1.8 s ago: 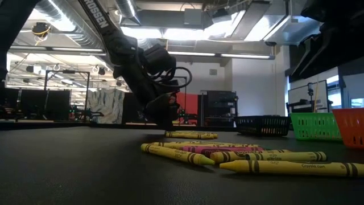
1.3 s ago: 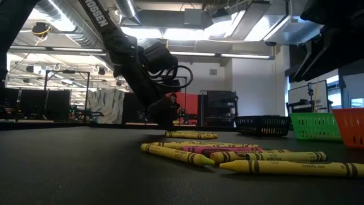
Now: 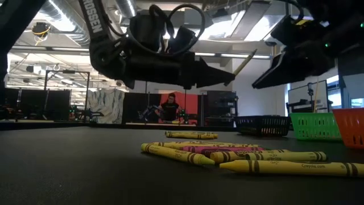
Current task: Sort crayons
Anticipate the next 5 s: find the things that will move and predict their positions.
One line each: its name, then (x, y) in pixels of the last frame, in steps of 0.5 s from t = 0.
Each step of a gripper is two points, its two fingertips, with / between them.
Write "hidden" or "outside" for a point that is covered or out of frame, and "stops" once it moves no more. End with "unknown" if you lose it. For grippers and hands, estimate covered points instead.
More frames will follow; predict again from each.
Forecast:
yellow crayon: (241, 67) (239, 65) (239, 55) (237, 56) hidden hidden hidden hidden hidden hidden hidden
left gripper: (235, 77)/(234, 75) (235, 74)/(235, 72) (236, 65)/(235, 63) (235, 66)/(235, 64) (235, 74)/(235, 72) (234, 81)/(234, 79) (235, 84)/(235, 81) (225, 95)/(226, 93) (208, 114)/(210, 111) (208, 126)/(207, 123) (207, 135)/(205, 133)
right gripper: (257, 88)/(252, 85) (248, 58)/(246, 54) (245, 47)/(242, 43) (236, 48)/(234, 47) (283, 54)/(280, 52) (329, 59)/(326, 57) (327, 61)/(322, 60) (301, 57)/(297, 55) (265, 51)/(263, 47) (267, 57)/(265, 54) (268, 63)/(266, 60)

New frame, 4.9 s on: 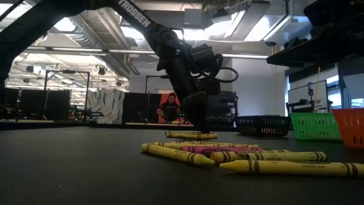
yellow crayon: (190, 134) (189, 130) (193, 107) (205, 76) (216, 64) (221, 61) (222, 60) (234, 63) (252, 65) hidden hidden
left gripper: (207, 135)/(205, 133) (207, 130)/(207, 128) (210, 105)/(212, 103) (218, 67)/(219, 64) (227, 49)/(227, 46) (232, 43)/(232, 41) (233, 41)/(233, 38) (231, 50)/(232, 47) (229, 61)/(230, 58) (229, 64)/(229, 61) (206, 85)/(209, 82)
right gripper: (268, 63)/(267, 59) (266, 65)/(264, 62) (265, 69)/(263, 66) (265, 73)/(263, 70) (256, 71)/(255, 68) (234, 64)/(233, 61) (217, 59)/(216, 55) (229, 62)/(227, 60) (274, 69)/(272, 67) (343, 75)/(340, 73) (331, 72)/(328, 69)

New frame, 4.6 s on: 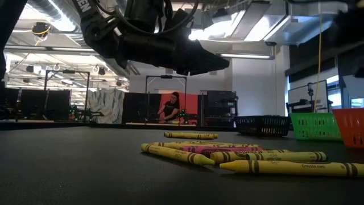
yellow crayon: (188, 135) (188, 135) (188, 135) (188, 135) (188, 135) (187, 131) (185, 120) (196, 94) (227, 45) (229, 39) (239, 45)
left gripper: (229, 65)/(229, 62) (201, 90)/(204, 87) (173, 114)/(178, 111) (164, 127)/(169, 124) (168, 132)/(171, 129) (170, 132)/(172, 129) (171, 124)/(174, 121) (186, 102)/(188, 99) (222, 58)/(222, 55) (225, 53)/(225, 50) (224, 61)/(224, 58)
right gripper: (357, 76)/(353, 74) (325, 71)/(322, 68) (294, 66)/(291, 63) (281, 64)/(279, 61) (281, 65)/(279, 62) (280, 67)/(278, 64) (280, 70)/(278, 67) (270, 66)/(267, 63) (244, 53)/(242, 50) (230, 41)/(229, 38) (231, 41)/(230, 39)

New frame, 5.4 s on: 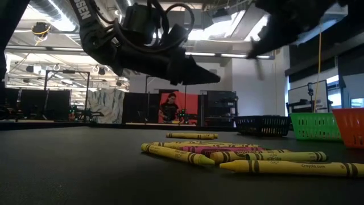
yellow crayon: (194, 136) (194, 136) (194, 136) (194, 136) (193, 136) (193, 135) (195, 135) (212, 97) (218, 55) (220, 48) (218, 49)
left gripper: (220, 80)/(220, 77) (218, 84)/(219, 81) (213, 100)/(214, 97) (199, 122)/(201, 119) (196, 130)/(198, 127) (195, 135)/(197, 132) (196, 135)/(198, 133) (206, 100)/(208, 98) (220, 55)/(220, 53) (222, 47)/(222, 44) (223, 48)/(222, 45)
right gripper: (249, 58)/(247, 56) (348, 72)/(345, 69) (345, 86)/(340, 82) (283, 71)/(276, 69) (262, 69)/(260, 65) (261, 72)/(259, 69) (261, 73)/(259, 69) (260, 73)/(258, 69) (245, 50)/(243, 46) (222, 43)/(222, 39) (219, 41)/(217, 38)

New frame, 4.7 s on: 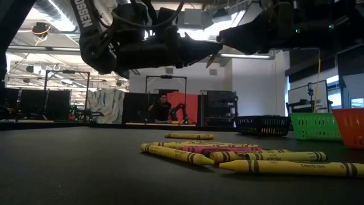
yellow crayon: (218, 47) (218, 50) (251, 61) hidden hidden hidden hidden hidden hidden hidden hidden
yellow crayon: (191, 136) (191, 136) (191, 136) (191, 136) (191, 136) (191, 136) (191, 136) (192, 136) (195, 129) (218, 80) (226, 56)
yellow crayon: (189, 137) (189, 137) (189, 137) (189, 137) (189, 137) (189, 137) (185, 137) (181, 138) (163, 141) (158, 144) (157, 145)
left gripper: (222, 47)/(222, 44) (224, 50)/(223, 46) (220, 70)/(220, 67) (215, 88)/(216, 84) (210, 105)/(212, 102) (206, 122)/(208, 119) (197, 129)/(199, 126) (187, 136)/(189, 134) (190, 130)/(192, 128) (218, 83)/(218, 81) (227, 58)/(227, 56)
right gripper: (218, 41)/(217, 38) (219, 42)/(218, 39) (246, 60)/(245, 58) (244, 69)/(242, 66) (242, 77)/(240, 74) (240, 85)/(238, 82) (243, 78)/(241, 75) (247, 71)/(245, 67) (245, 75)/(243, 71) (243, 76)/(241, 73) (233, 55)/(231, 52)

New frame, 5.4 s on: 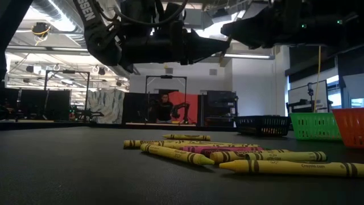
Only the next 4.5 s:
yellow crayon: (228, 43) (232, 47) (249, 71) (267, 100) hidden hidden hidden hidden hidden hidden
yellow crayon: (187, 137) (187, 137) (187, 137) (187, 137) (187, 137) (187, 137) (187, 137) (188, 130) (197, 95) (206, 59)
left gripper: (229, 45)/(229, 43) (227, 53)/(227, 50) (223, 75)/(223, 71) (224, 73)/(225, 70) (224, 75)/(224, 72) (208, 102)/(210, 99) (194, 127)/(197, 123) (188, 132)/(191, 129) (198, 95)/(200, 92) (212, 56)/(212, 54)
right gripper: (222, 33)/(221, 30) (224, 40)/(223, 37) (241, 70)/(239, 67) (258, 102)/(255, 100) (256, 104)/(252, 102) (243, 82)/(240, 79) (241, 85)/(238, 81) (240, 89)/(238, 86) (235, 81)/(233, 78) (219, 55)/(217, 52)

